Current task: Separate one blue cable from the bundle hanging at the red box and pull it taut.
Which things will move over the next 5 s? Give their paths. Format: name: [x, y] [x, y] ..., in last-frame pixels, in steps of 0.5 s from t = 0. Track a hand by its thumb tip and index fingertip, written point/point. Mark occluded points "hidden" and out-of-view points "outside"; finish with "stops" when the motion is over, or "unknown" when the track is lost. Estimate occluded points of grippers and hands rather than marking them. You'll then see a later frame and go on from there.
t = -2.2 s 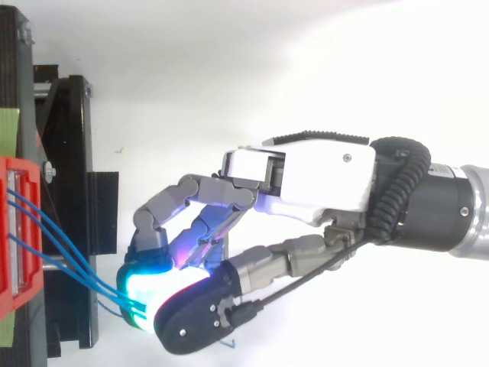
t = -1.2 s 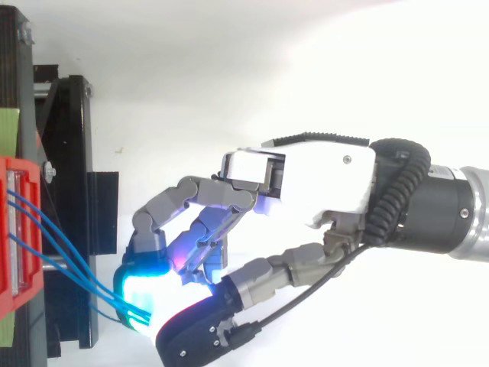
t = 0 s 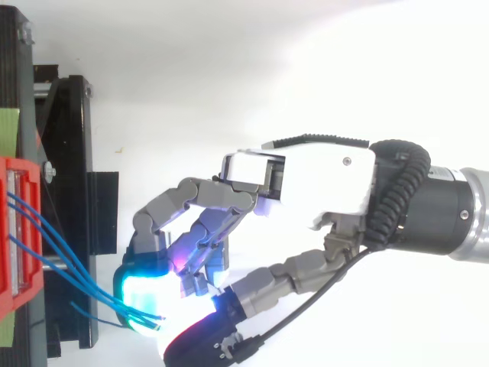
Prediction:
five-fingered robot hand: [163, 354]/[143, 330] [157, 346]/[140, 323] [155, 342]/[138, 320] [156, 342]/[138, 322] [154, 338]/[137, 321] [152, 334]/[134, 318] [152, 333]/[133, 318] [154, 339]/[135, 323] [156, 344]/[136, 327] [167, 354]/[143, 332] [168, 356]/[147, 333]

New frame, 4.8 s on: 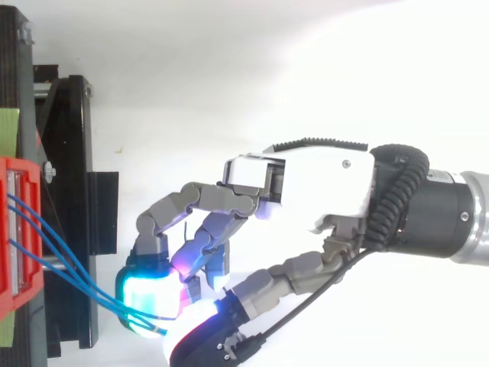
blue cable: [101, 291] [101, 296] [104, 288] [101, 287] [100, 293] [99, 299] [98, 306] [99, 299] [101, 299] [104, 292] [107, 283]
blue cable: [93, 291] [93, 296] [97, 284] [94, 284] [93, 291] [92, 297] [91, 303] [92, 297] [92, 297] [96, 294] [101, 276]
five-fingered robot hand: [168, 356]/[147, 333] [167, 356]/[147, 333] [179, 363]/[153, 334] [160, 351]/[147, 333] [164, 354]/[147, 335] [167, 357]/[146, 336] [170, 359]/[146, 337] [164, 354]/[146, 339] [165, 357]/[146, 339] [183, 365]/[151, 339] [178, 365]/[153, 347]

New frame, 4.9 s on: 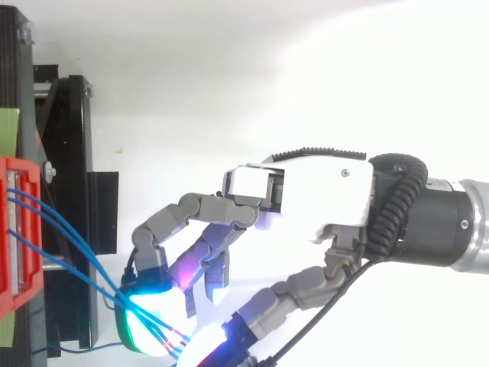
blue cable: [109, 281] [98, 289] [98, 289] [98, 297] [98, 301] [100, 301] [102, 300] [104, 297] [108, 298] [109, 295] [111, 295]
blue cable: [102, 273] [93, 287] [85, 291] [87, 297] [89, 300] [91, 299] [93, 299] [95, 299] [96, 301] [95, 296] [96, 296]
blue cable: [107, 294] [99, 293] [94, 297] [95, 305] [96, 310] [96, 311] [97, 310] [99, 307] [102, 309] [102, 303] [102, 303]
five-fingered robot hand: [182, 365]/[156, 349] [164, 362]/[141, 335] [153, 346]/[135, 333] [158, 350]/[137, 338] [161, 354]/[139, 343] [163, 358]/[140, 346] [163, 361]/[143, 349] [163, 361]/[148, 350] [173, 365]/[151, 351] [170, 364]/[153, 348] [171, 365]/[154, 347]

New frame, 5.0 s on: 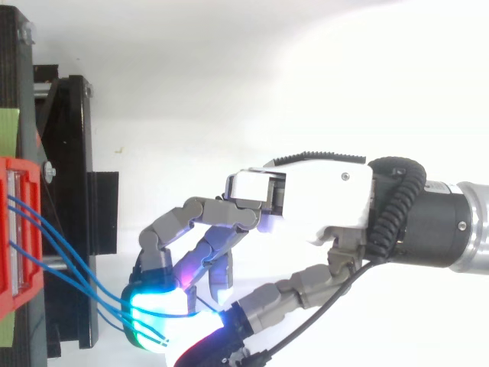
blue cable: [111, 295] [115, 290] [114, 290] [112, 289] [112, 289] [116, 289] [119, 289] [124, 293] [132, 310] [140, 328] [147, 319]
blue cable: [96, 296] [86, 305] [83, 305] [80, 305] [80, 303] [90, 290] [99, 278] [107, 269] [109, 278] [110, 286] [115, 279]
blue cable: [102, 303] [102, 302] [101, 303] [100, 304] [99, 302] [98, 288] [97, 275] [96, 266] [97, 272] [99, 279] [102, 275]
five-fingered robot hand: [171, 365]/[154, 347] [188, 365]/[164, 347] [180, 358]/[162, 346] [171, 349]/[160, 345] [165, 342]/[159, 345] [168, 342]/[162, 344] [170, 341]/[164, 343] [176, 343]/[169, 344] [191, 354]/[180, 354] [206, 364]/[192, 364] [214, 365]/[199, 365]

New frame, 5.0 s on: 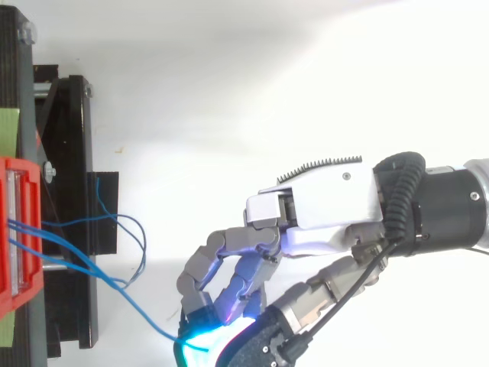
five-fingered robot hand: [214, 365]/[199, 365] [213, 363]/[197, 364] [204, 358]/[192, 360] [202, 359]/[192, 349] stops

